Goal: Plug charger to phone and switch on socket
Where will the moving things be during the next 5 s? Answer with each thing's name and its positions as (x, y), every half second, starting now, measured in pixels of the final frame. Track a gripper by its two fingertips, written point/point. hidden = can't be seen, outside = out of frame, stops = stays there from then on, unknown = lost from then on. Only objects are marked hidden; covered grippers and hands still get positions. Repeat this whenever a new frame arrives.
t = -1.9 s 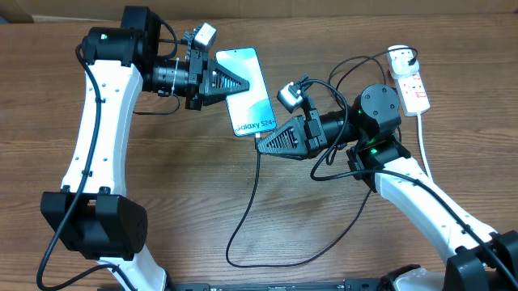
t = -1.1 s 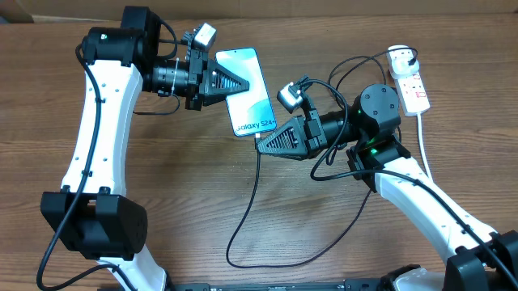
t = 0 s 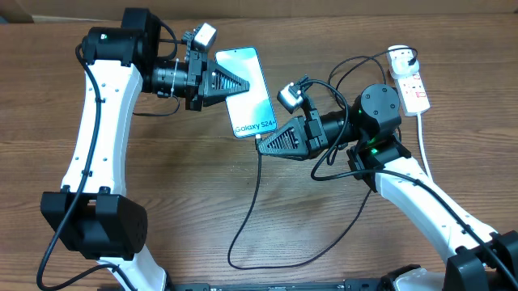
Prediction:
Galaxy smartphone: (246, 92) (246, 93) (249, 94) (250, 94) (240, 93) (213, 88) (192, 94) (186, 97) stops
black charging cable plug: (258, 143) (259, 145) (261, 145) (259, 148) (254, 151) stops
robot's left gripper: (248, 88)/(248, 88) (248, 88)/(248, 88) (251, 90)/(251, 90) (252, 90)/(252, 90) (250, 91)/(250, 91) (210, 83)/(210, 83) (189, 94)/(189, 94) (184, 98)/(184, 98) stops
robot's right gripper: (261, 148)/(261, 148) (262, 149)/(262, 149) (262, 150)/(262, 150) (273, 140)/(273, 140) (273, 137)/(273, 137) (259, 129)/(264, 144) (266, 123)/(288, 138) (254, 136)/(276, 146) (247, 144)/(264, 152) (251, 150)/(263, 158) (259, 152)/(266, 156)

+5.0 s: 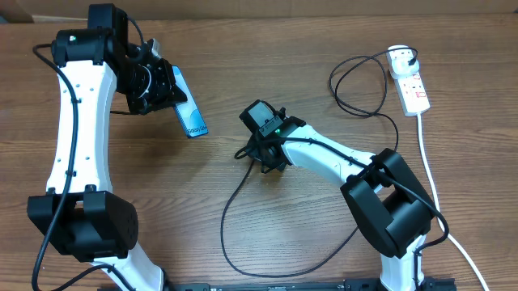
Galaxy smartphone: (186, 101) (186, 101) (187, 102) (187, 102) (195, 96) (216, 82) (220, 70) (222, 74) (225, 78) (231, 80) (231, 80)
black charging cable plug: (255, 154) (258, 156) (261, 157) (262, 158) (259, 150) (252, 133) (239, 153) (244, 143) (245, 139) (248, 132) (252, 129)
robot's left gripper: (184, 100)/(184, 100) (184, 100)/(184, 100) (184, 101)/(184, 101) (184, 101)/(184, 101) (188, 99)/(188, 99) (218, 76)/(218, 76) (221, 65)/(221, 65) (222, 70)/(222, 70) (231, 74)/(231, 74) stops
robot's right gripper: (259, 152)/(266, 156) (263, 155)/(270, 158) (264, 157)/(269, 160) (266, 155)/(269, 157) (265, 155)/(265, 155) (251, 137)/(251, 137) (239, 160)/(239, 160) (245, 151)/(245, 151) (243, 146)/(243, 146) (250, 140)/(250, 140) (253, 136)/(253, 136)

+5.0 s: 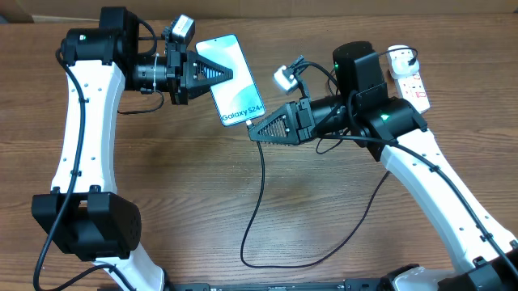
Galaxy smartphone: (231, 80) (230, 79) (230, 78) (230, 77) (230, 76) (230, 75) (230, 75) (230, 74) (229, 72) stops
black charging cable plug: (252, 129) (253, 127) (253, 129) (253, 128) (251, 127) (249, 126) (248, 126) (248, 124) (248, 121) stops
robot's right gripper: (253, 136)/(253, 136) (255, 135)/(255, 135) (255, 136)/(255, 136) (255, 136)/(255, 136) (254, 132)/(254, 132) (249, 135)/(249, 135) (249, 134)/(249, 134) (250, 132)/(250, 132) (249, 127)/(249, 127) (248, 125)/(248, 125) (247, 122)/(247, 122)

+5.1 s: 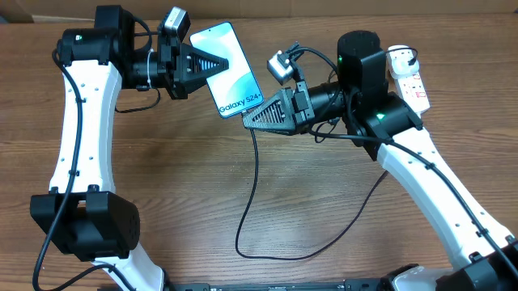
Galaxy smartphone: (227, 70) (227, 70) (227, 70) (230, 73) (221, 77) (213, 81) (217, 91) (228, 104) (251, 116) (265, 120) (268, 123)
black charging cable plug: (247, 118) (246, 117) (246, 117) (247, 120) (239, 123) (231, 127) (231, 135) (236, 146) (255, 156) (268, 157) (271, 158)
robot's left gripper: (228, 66)/(228, 66) (228, 66)/(228, 66) (229, 67)/(229, 67) (232, 70)/(232, 69) (237, 76)/(237, 76) (214, 75)/(214, 75) (204, 88)/(204, 87) (225, 101)/(225, 101) (256, 115)/(256, 115) (266, 116)/(266, 116) (269, 121)/(270, 121)
robot's right gripper: (247, 122)/(247, 122) (246, 121)/(246, 121) (246, 122)/(246, 122) (246, 124)/(246, 124) (242, 111)/(244, 119) (240, 104)/(253, 126) (271, 116)/(301, 137) (284, 121)/(318, 141) stops

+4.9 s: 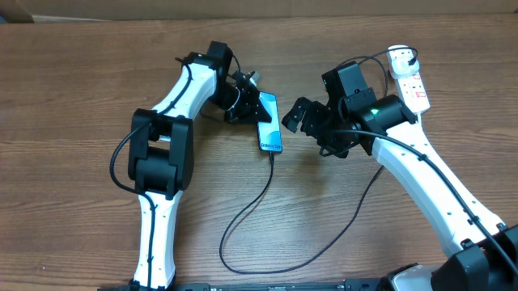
robot's left gripper: (269, 120)/(270, 120) (263, 123)/(267, 121) (249, 129)/(261, 124) (220, 99)/(233, 94) (147, 120)/(197, 116) (108, 168)/(167, 165) (117, 196)/(171, 189) stops
robot's right gripper: (287, 123)/(320, 142) (287, 123)/(321, 142) (287, 124)/(321, 142) (287, 124)/(321, 142) (290, 127)/(326, 142) (406, 60)/(441, 90) (449, 44)/(480, 74) (461, 46)/(495, 75) (456, 48)/(490, 72) (438, 67)/(473, 83) (427, 77)/(461, 93)

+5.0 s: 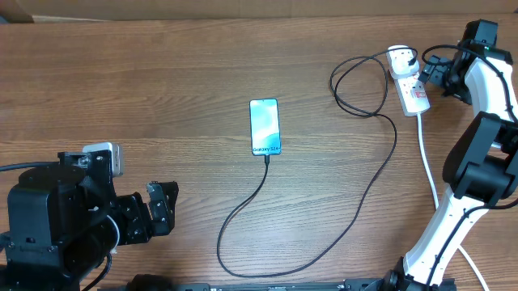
robot's right gripper: (427, 77)/(461, 93) (422, 80)/(454, 97) (423, 76)/(454, 94) (422, 77)/(451, 96) (418, 76)/(447, 95) (417, 77)/(446, 96) (413, 83)/(441, 102) (459, 59)/(491, 91) (424, 99)/(467, 128) (402, 188)/(447, 214) (401, 188)/(445, 214)

